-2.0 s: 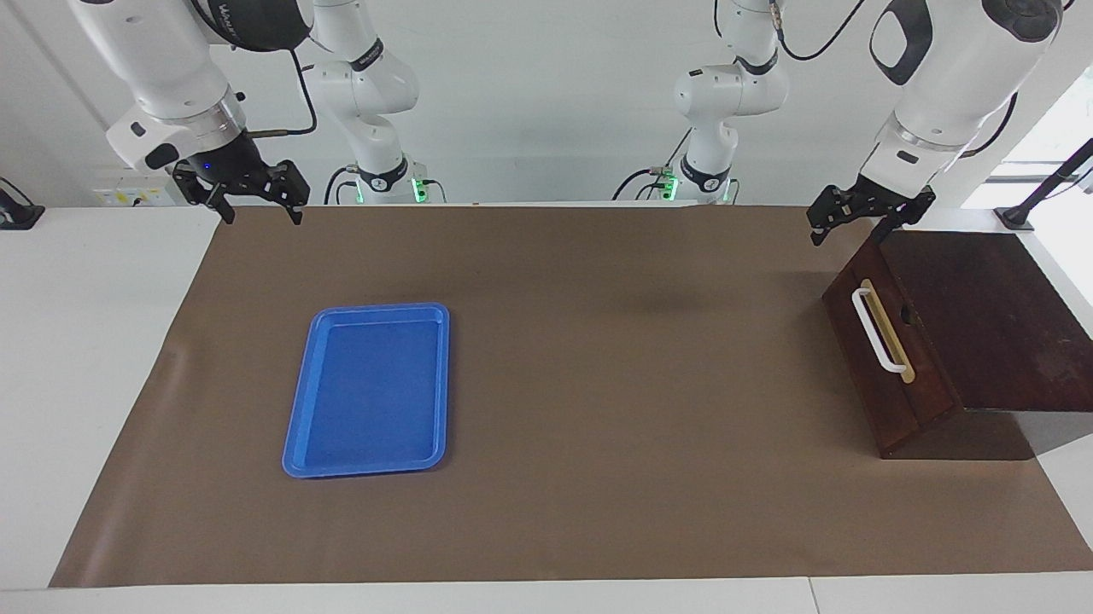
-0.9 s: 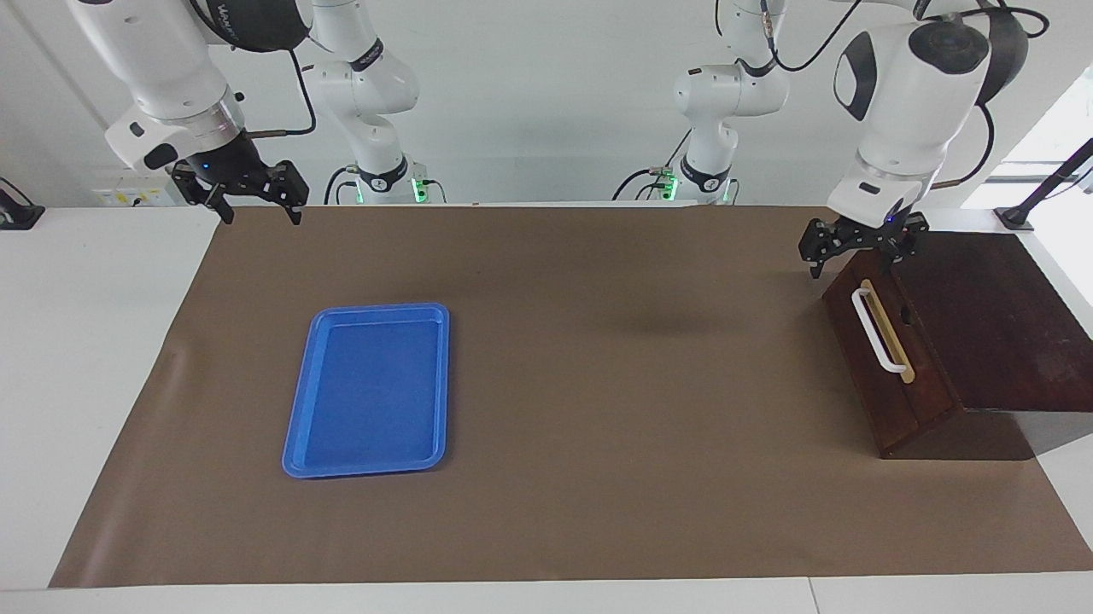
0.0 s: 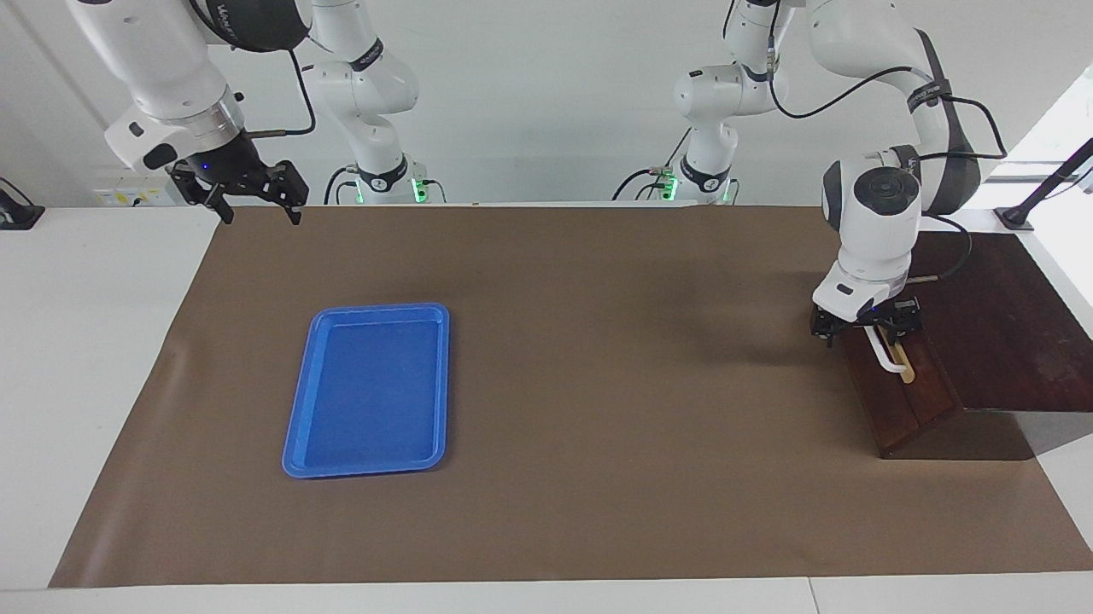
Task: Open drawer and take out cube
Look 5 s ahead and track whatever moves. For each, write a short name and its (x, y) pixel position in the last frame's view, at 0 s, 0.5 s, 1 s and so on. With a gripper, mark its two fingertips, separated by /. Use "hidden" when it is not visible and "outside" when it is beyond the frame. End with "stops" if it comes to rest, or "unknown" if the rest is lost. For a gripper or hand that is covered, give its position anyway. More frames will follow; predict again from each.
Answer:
wooden drawer with white handle: (936, 336) (903, 336) (861, 338) stops
yellow cube: hidden (888, 317) (843, 319) (840, 319) (842, 320) (844, 321) (845, 320) (849, 308) (827, 284) (737, 277) (624, 269)
robot's left gripper: (830, 345)/(887, 343) (777, 355)/(831, 351) (739, 352)/(792, 349) (769, 332)/(827, 323) (853, 329)/(902, 311) (829, 329)/(872, 312) (835, 332)/(874, 314) (842, 327)/(865, 316) (832, 295)/(850, 276) (720, 299)/(720, 273) (635, 280)/(629, 257)
robot's right gripper: (232, 219)/(295, 220) (232, 219)/(295, 220) (233, 219)/(296, 220) (232, 219)/(295, 220) (236, 221)/(300, 219) (250, 226)/(311, 218) (310, 246)/(359, 219) (387, 257)/(413, 215) (466, 251)/(471, 207) (520, 277)/(512, 238) (566, 278)/(553, 243)

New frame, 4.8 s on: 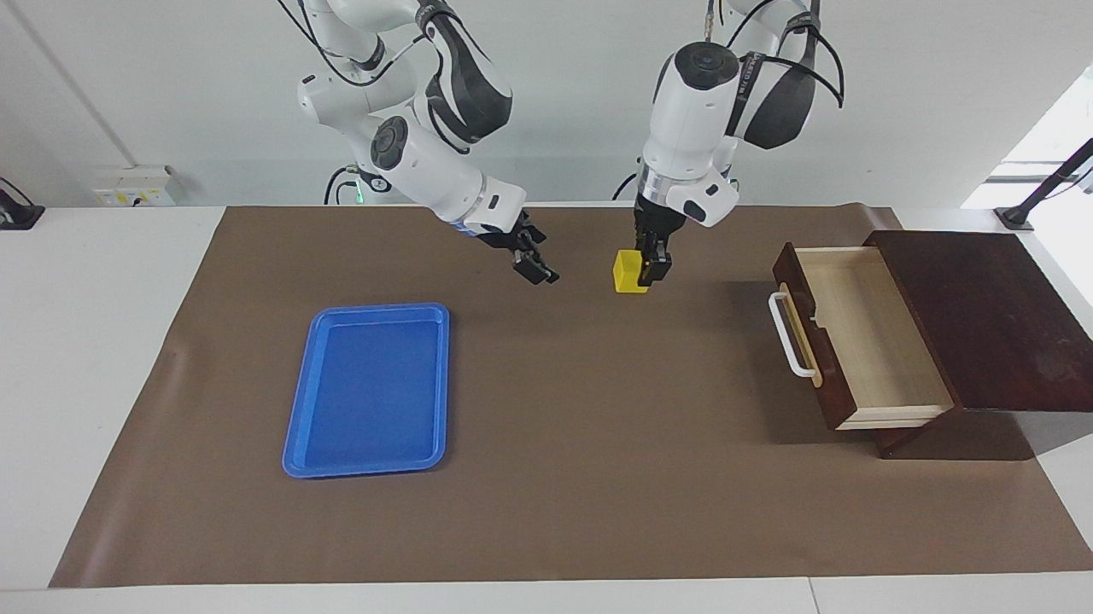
wooden drawer with white handle: (859, 338) (859, 338) (859, 338) (859, 338) (859, 338) (859, 338) (859, 338) (859, 338) (859, 338) (871, 336) (913, 336)
yellow cube: (632, 271) (609, 266) (605, 266) (606, 266) (605, 265) (605, 264) (605, 264) (605, 264) (563, 281) (489, 307) (422, 326)
robot's left gripper: (648, 287)/(643, 263) (623, 279)/(615, 256) (619, 278)/(610, 255) (620, 278)/(611, 255) (620, 278)/(611, 256) (619, 277)/(610, 255) (618, 277)/(610, 255) (670, 296)/(652, 256) (772, 332)/(757, 291) (824, 345)/(811, 305) (885, 343)/(863, 304)
robot's right gripper: (553, 279)/(541, 242) (576, 280)/(562, 245) (595, 284)/(583, 245) (610, 280)/(597, 243) (608, 284)/(596, 246) (608, 281)/(600, 255) (607, 281)/(600, 258) (606, 281)/(600, 259) (566, 298)/(562, 273) (483, 327)/(484, 300) (419, 344)/(422, 317)

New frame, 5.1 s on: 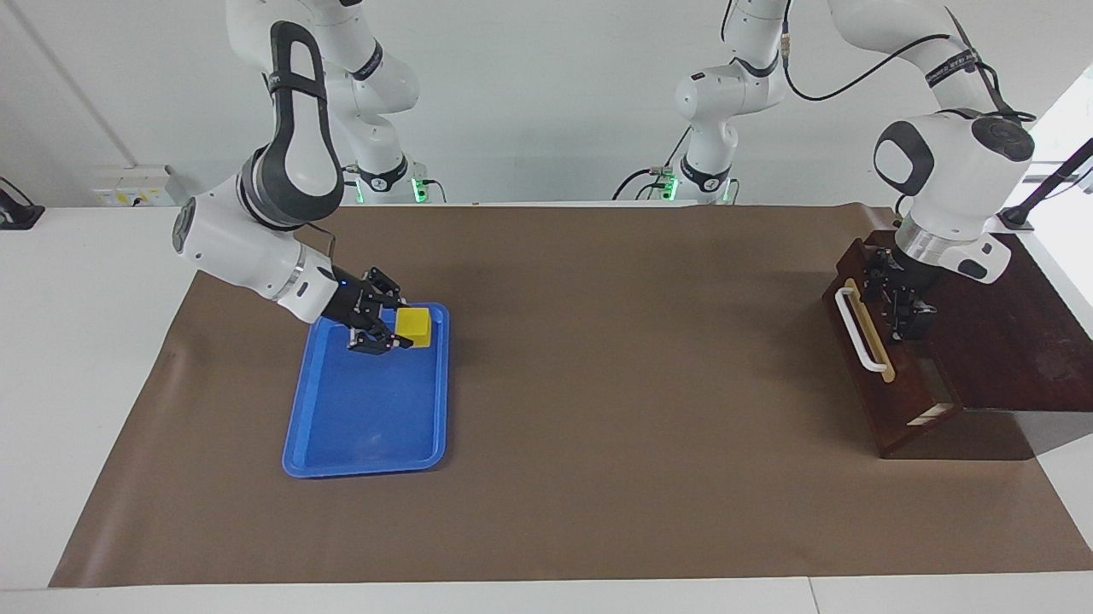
yellow cube: (413, 327) (388, 336) (394, 351) stops
robot's left gripper: (892, 342)/(869, 303) (912, 338)/(887, 300) (912, 306)/(902, 265) (842, 255)/(878, 231) (819, 242)/(870, 230) (816, 231)/(870, 226) stops
robot's right gripper: (412, 345)/(415, 318) (388, 351)/(391, 327) (393, 368)/(396, 343) (399, 370)/(402, 346) (400, 371)/(404, 331) (405, 351)/(409, 303) (375, 306)/(393, 252) (295, 237)/(350, 199) (250, 225)/(317, 216) (240, 235)/(301, 233) (219, 220)/(282, 220)

